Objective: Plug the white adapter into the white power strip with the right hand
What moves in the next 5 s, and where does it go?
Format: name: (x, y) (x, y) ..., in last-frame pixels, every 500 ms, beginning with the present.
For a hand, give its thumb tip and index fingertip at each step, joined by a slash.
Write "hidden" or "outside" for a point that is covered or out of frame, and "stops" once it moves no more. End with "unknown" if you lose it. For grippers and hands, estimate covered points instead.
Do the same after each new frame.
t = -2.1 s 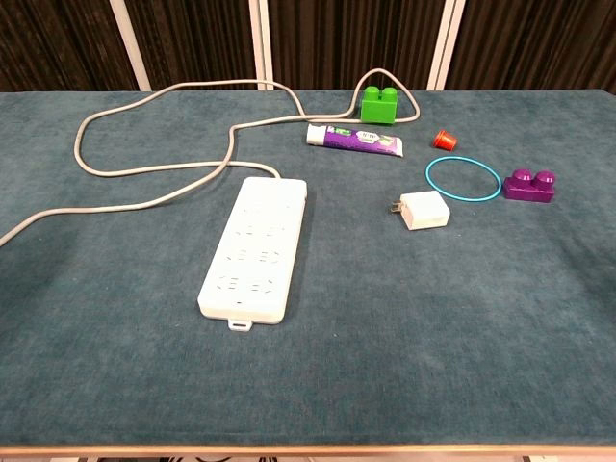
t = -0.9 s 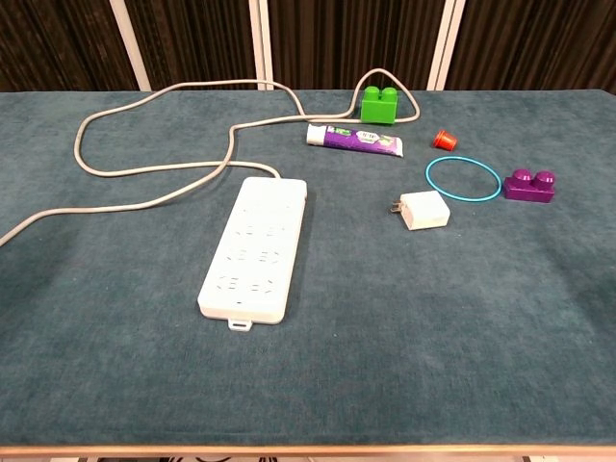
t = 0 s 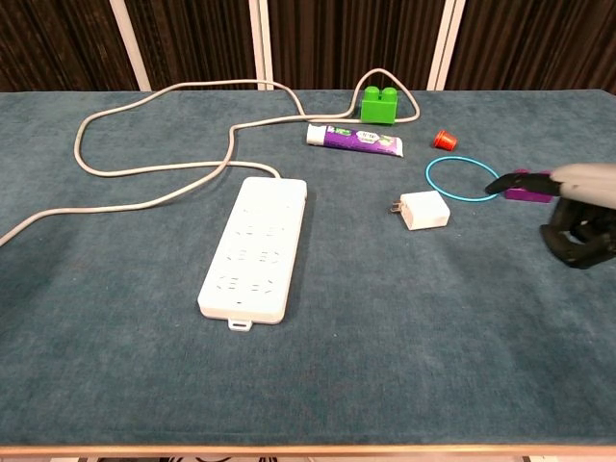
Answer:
white adapter: (423, 210) (423, 210) (423, 210) (424, 211) (425, 212) (426, 212) (432, 216) (440, 221) stops
right robot hand: (544, 229)/(487, 190) (460, 232)/(420, 200) (443, 220)/(409, 192) (446, 224)/(415, 195) (456, 231)/(422, 203) (463, 241)/(427, 210) (476, 250)/(438, 223) (492, 255)/(455, 235) (505, 236)/(466, 217) (515, 211)/(478, 193) (506, 212)/(471, 196)

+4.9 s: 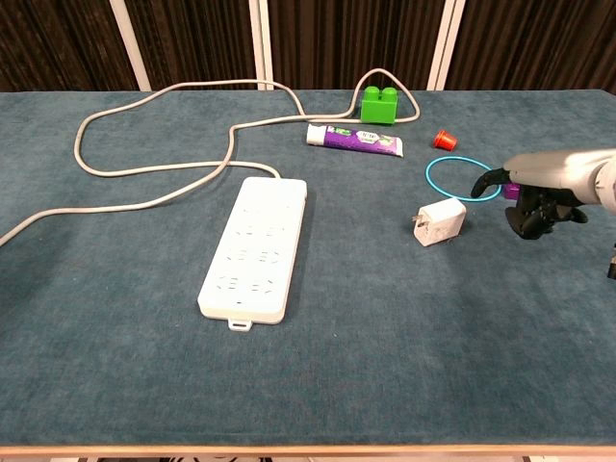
white adapter: (440, 221) (439, 221) (429, 222) (410, 230) stops
right robot hand: (509, 211)/(475, 195) (493, 217)/(458, 200) (482, 217)/(446, 200) (464, 215)/(424, 197) (446, 185)/(408, 137) (433, 180)/(388, 115) (438, 204)/(384, 140) (454, 226)/(395, 160) (446, 232)/(396, 182) (437, 234)/(396, 194) (428, 235)/(397, 209)

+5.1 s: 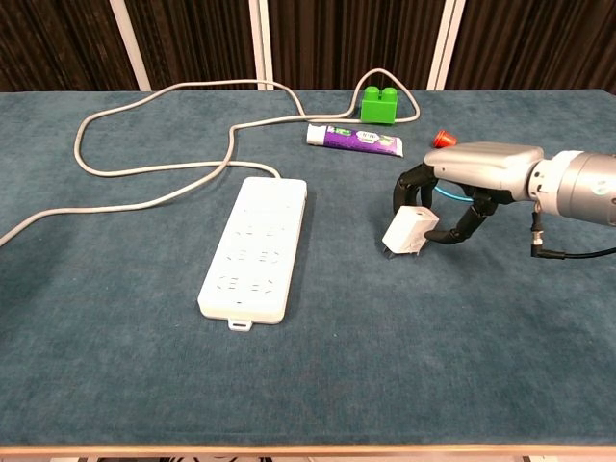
white adapter: (410, 230) (411, 231) (413, 234) (431, 218) (419, 195) (387, 170) (359, 167) (331, 166) (311, 167) (298, 174) (298, 178)
right robot hand: (426, 235)/(398, 212) (425, 241)/(398, 214) (423, 241)/(401, 218) (439, 223)/(420, 200) (426, 200)/(410, 175) (391, 175)/(383, 146) (362, 172)/(358, 143) (333, 171)/(332, 142) (312, 174)/(313, 145) (297, 182)/(300, 152) (296, 187)/(299, 157)

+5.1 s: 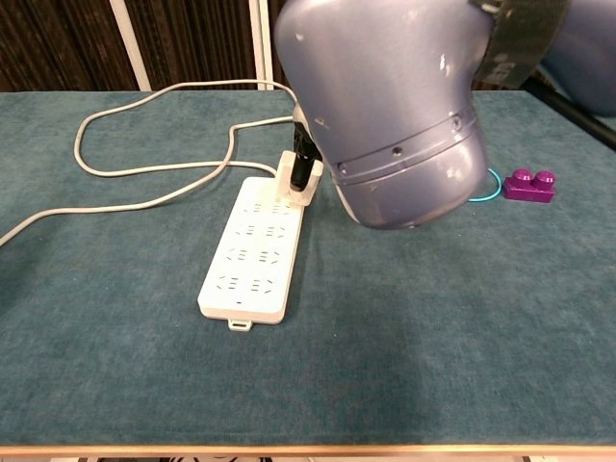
white adapter: (298, 179) (297, 183) (294, 184) (288, 181) (286, 181) (287, 185) (287, 187) (285, 187) (278, 190) (268, 194) (262, 197)
white power strip: (254, 251) (254, 251) (254, 251) (254, 251) (254, 251) (254, 251) (254, 251) (254, 251) (251, 253) (244, 257) (240, 260)
right robot hand: (296, 188)/(299, 158) (295, 192)/(298, 163) (295, 192)/(296, 164) (289, 189)/(290, 161) (286, 189)/(287, 162) (287, 193)/(288, 166) (287, 194)/(288, 167) (285, 195)/(286, 168) (278, 198)/(279, 171) (268, 202)/(269, 175) (262, 205)/(262, 178)

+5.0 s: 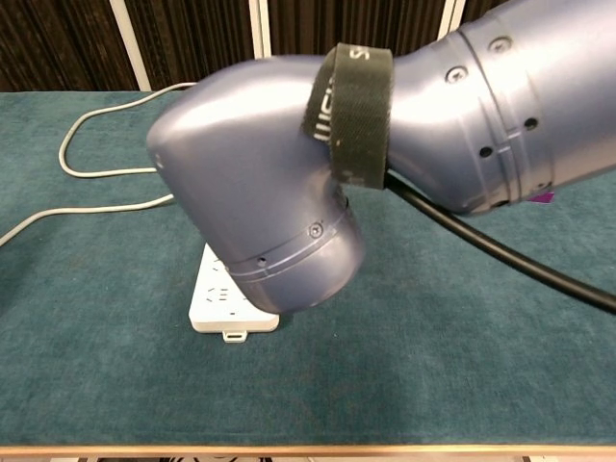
right robot hand: (262, 205)/(262, 178) (260, 207)/(259, 180) (260, 209)/(259, 181) (262, 211)/(260, 182) (263, 210)/(250, 155) (298, 219)/(267, 134) (325, 238)/(285, 146) (306, 261)/(268, 172) (296, 270)/(259, 182) (291, 274)/(254, 188) (283, 278)/(246, 187)

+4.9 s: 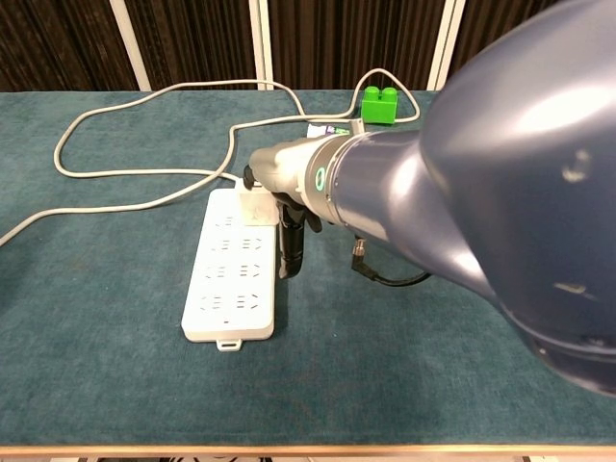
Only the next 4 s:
right robot hand: (285, 276)/(248, 187) (278, 279)/(241, 188) (275, 277)/(240, 187) (278, 278)/(242, 188) (285, 281)/(247, 190) (282, 280)/(248, 191) (274, 191)/(257, 106) (420, 115)/(429, 26) outside

